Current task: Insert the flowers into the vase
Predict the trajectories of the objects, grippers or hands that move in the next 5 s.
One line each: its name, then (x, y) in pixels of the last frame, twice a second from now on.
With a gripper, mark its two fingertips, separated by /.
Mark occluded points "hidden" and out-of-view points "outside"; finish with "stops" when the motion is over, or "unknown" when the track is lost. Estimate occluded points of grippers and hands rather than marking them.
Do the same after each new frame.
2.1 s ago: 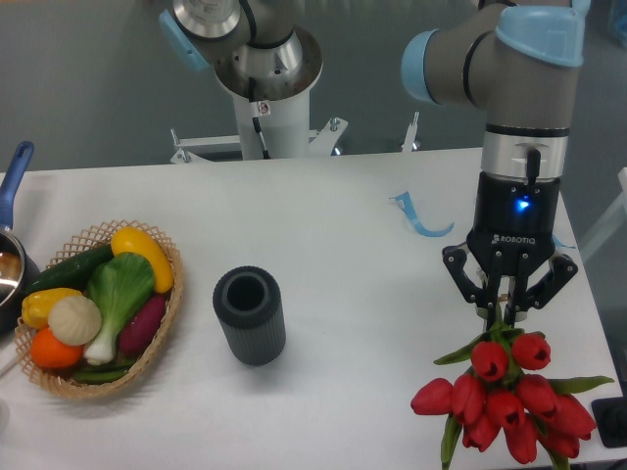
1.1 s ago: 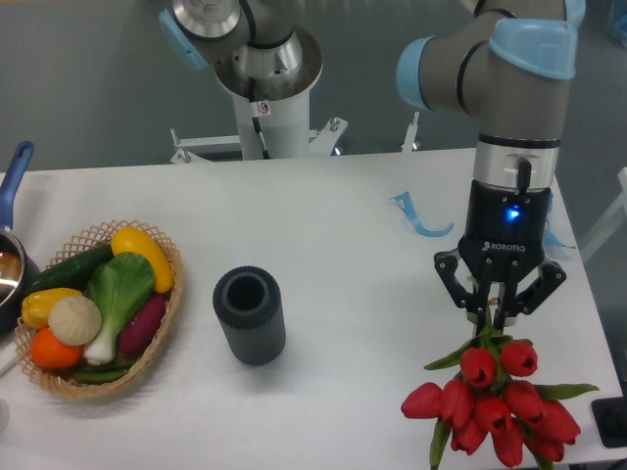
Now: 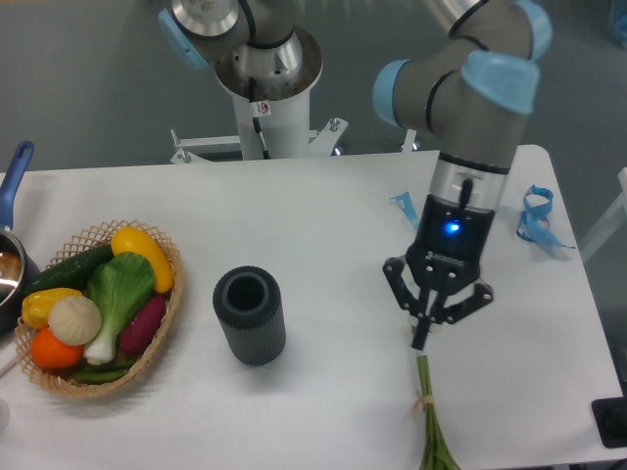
gripper: (415, 352)/(413, 351) (433, 326)/(421, 322) (512, 334)/(453, 323) (548, 373)/(484, 360) (517, 389)/(457, 376) (509, 397)/(451, 392) (486, 425)/(427, 422) (467, 435)/(411, 431) (453, 438)/(407, 433) (447, 440)/(412, 436) (432, 439)/(430, 438)

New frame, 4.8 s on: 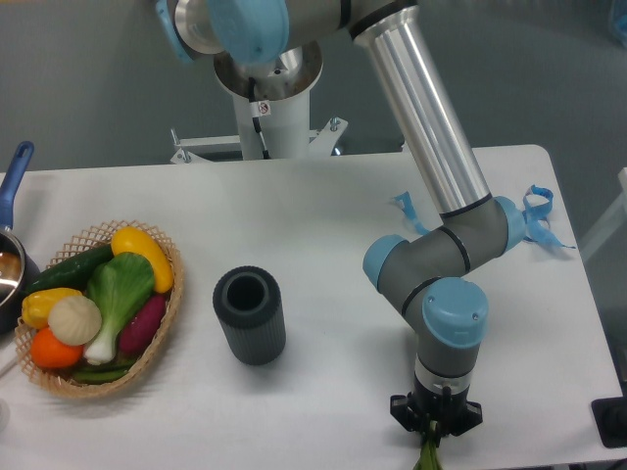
red tulip bouquet: (428, 452) (438, 452) (466, 433) (468, 407) (459, 387) (451, 388) (441, 389) (351, 410) (270, 406) (273, 367) (264, 294)
gripper: (435, 439)/(426, 438) (434, 438)/(434, 438) (469, 377)/(469, 377) (462, 339)/(462, 339) (455, 327)/(455, 327) (458, 327)/(458, 327) (448, 326)/(448, 326) (373, 352)/(373, 352) (281, 366)/(281, 366) (309, 337)/(309, 337) (287, 287)/(287, 286)

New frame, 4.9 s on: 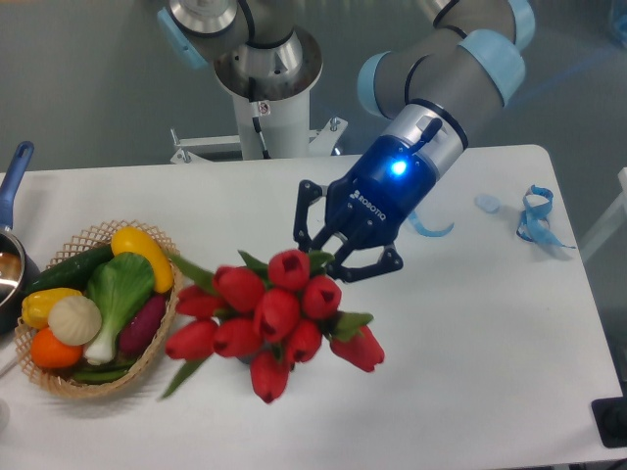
red tulip bouquet: (274, 309) (227, 241) (221, 235) (213, 233) (209, 252) (212, 271) (223, 269) (229, 281) stops
gripper: (298, 295)/(298, 295) (250, 256)/(250, 255) (246, 252)/(246, 252) (228, 270)/(228, 270) (225, 275)/(224, 275) (225, 294)/(224, 293) (237, 292)/(233, 287) (248, 303)/(233, 283) (271, 313)/(236, 267) (312, 302)/(269, 258) (388, 279)/(334, 246)

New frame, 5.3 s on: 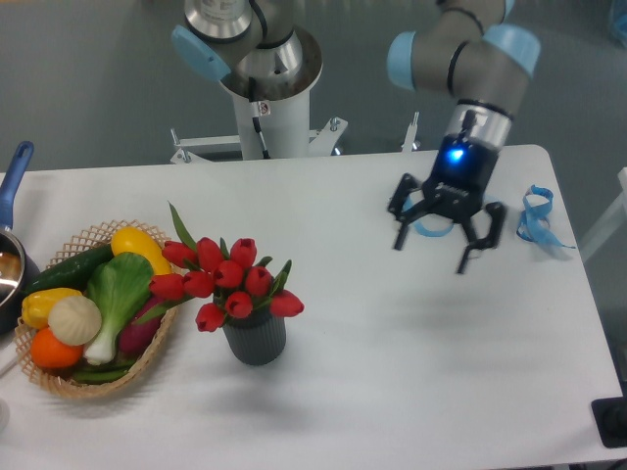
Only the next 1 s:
gripper: (456, 275)/(398, 252) (537, 203)/(469, 196) (510, 165)/(445, 148)

